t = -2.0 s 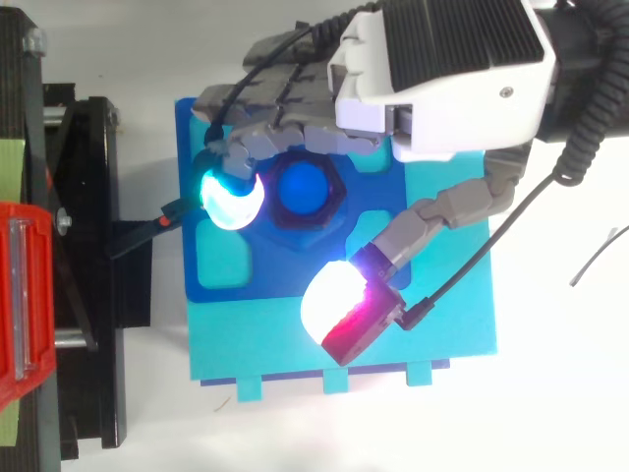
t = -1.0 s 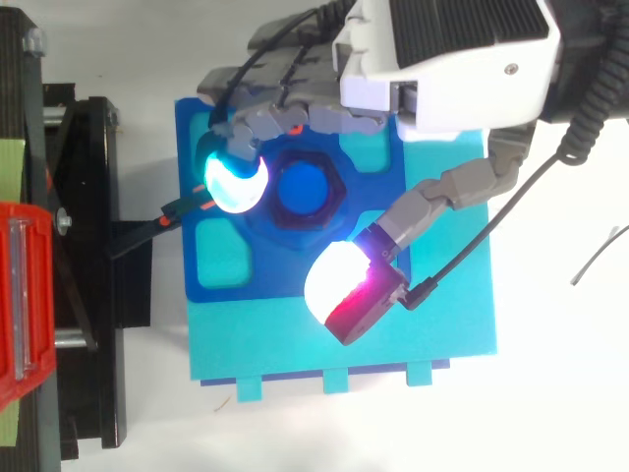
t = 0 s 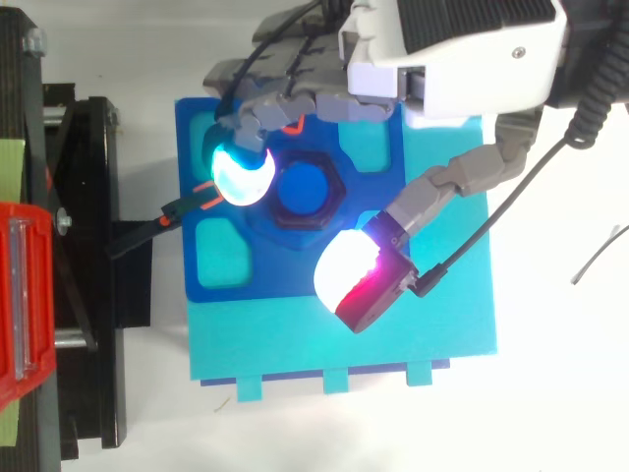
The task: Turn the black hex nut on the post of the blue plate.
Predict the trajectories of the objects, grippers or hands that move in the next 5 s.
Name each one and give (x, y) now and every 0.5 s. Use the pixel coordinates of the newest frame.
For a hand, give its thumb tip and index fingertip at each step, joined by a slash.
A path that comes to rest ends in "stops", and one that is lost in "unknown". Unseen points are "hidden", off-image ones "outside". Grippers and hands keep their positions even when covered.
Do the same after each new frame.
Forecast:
robot hand with glowing fingertips: (334, 279)/(245, 185) (345, 266)/(250, 176) (355, 249)/(257, 163) (368, 243)/(264, 159) (390, 249)/(271, 155) (404, 253)/(278, 151) (413, 253)/(293, 149) (425, 260)/(322, 155) (393, 270)/(295, 153) (344, 291)/(250, 165) (303, 312)/(212, 191)

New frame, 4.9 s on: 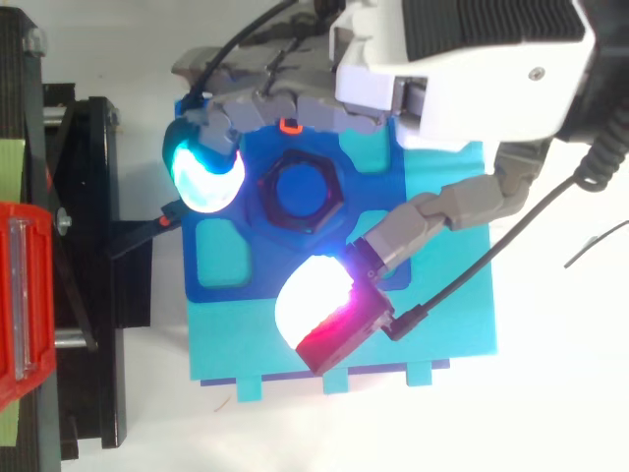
robot hand with glowing fingertips: (299, 313)/(208, 189) (317, 308)/(225, 202) (335, 296)/(228, 197) (331, 295)/(233, 196) (327, 295)/(239, 195) (326, 291)/(244, 192) (333, 278)/(248, 182) (341, 264)/(252, 172) (351, 252)/(258, 164) (365, 241)/(270, 156) (382, 229)/(287, 147)

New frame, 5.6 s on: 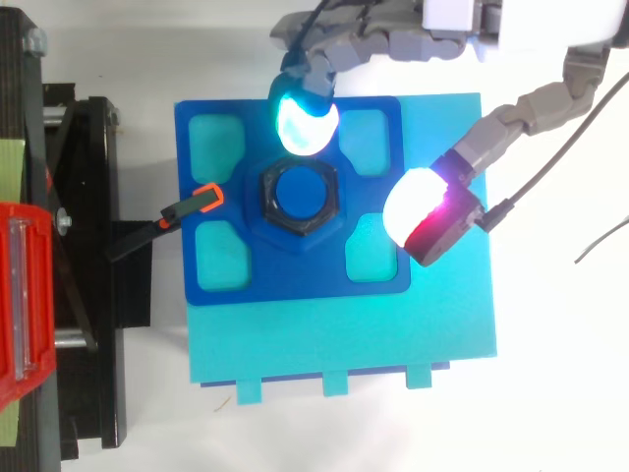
robot hand with glowing fingertips: (402, 215)/(307, 136) (419, 233)/(326, 148) (406, 248)/(311, 149) (350, 281)/(255, 172) (309, 301)/(227, 198) (309, 299)/(225, 198) (308, 296)/(224, 199) (304, 300)/(221, 204) (305, 301)/(227, 207) (311, 298)/(234, 208) (316, 289)/(237, 201)

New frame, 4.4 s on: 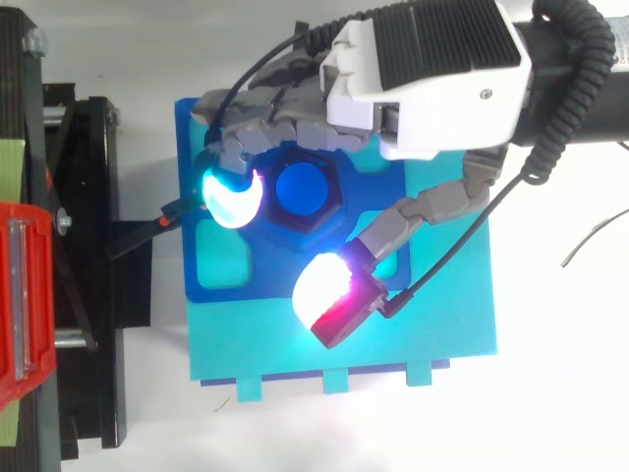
robot hand with glowing fingertips: (311, 300)/(233, 208) (314, 292)/(236, 204) (322, 275)/(241, 190) (324, 279)/(240, 194) (326, 283)/(240, 198) (328, 286)/(240, 202) (326, 290)/(239, 205) (324, 289)/(239, 204) (330, 269)/(244, 187) (341, 241)/(251, 164) (354, 218)/(261, 146)

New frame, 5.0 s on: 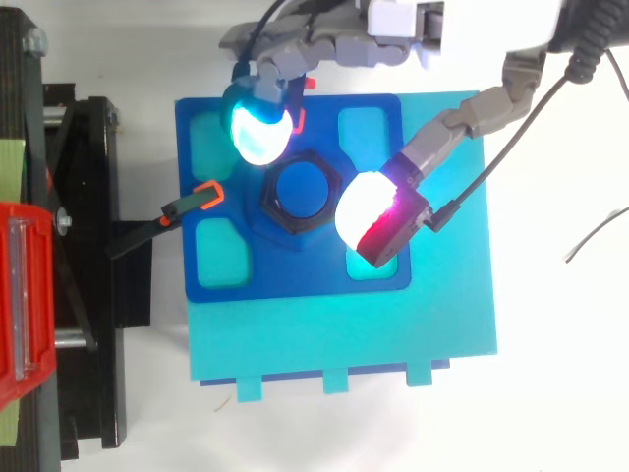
robot hand with glowing fingertips: (354, 218)/(261, 146) (379, 212)/(278, 138) (391, 210)/(285, 131) (345, 221)/(254, 129) (297, 275)/(200, 174) (296, 292)/(203, 192) (304, 290)/(217, 196) (312, 277)/(231, 188) (319, 264)/(240, 180) (326, 245)/(246, 165) (333, 226)/(249, 148)

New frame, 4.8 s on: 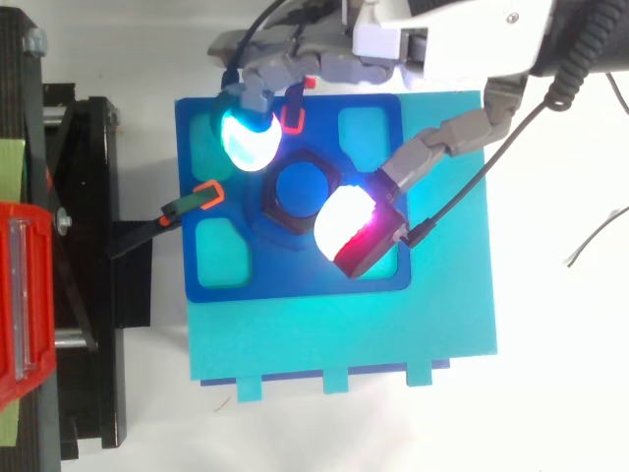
robot hand with glowing fingertips: (332, 230)/(251, 152) (333, 221)/(246, 142) (334, 211)/(241, 131) (331, 212)/(234, 129) (313, 252)/(223, 162) (311, 267)/(223, 179) (319, 269)/(235, 183) (324, 261)/(241, 178) (335, 230)/(251, 151) (342, 207)/(257, 131) (329, 241)/(238, 152)

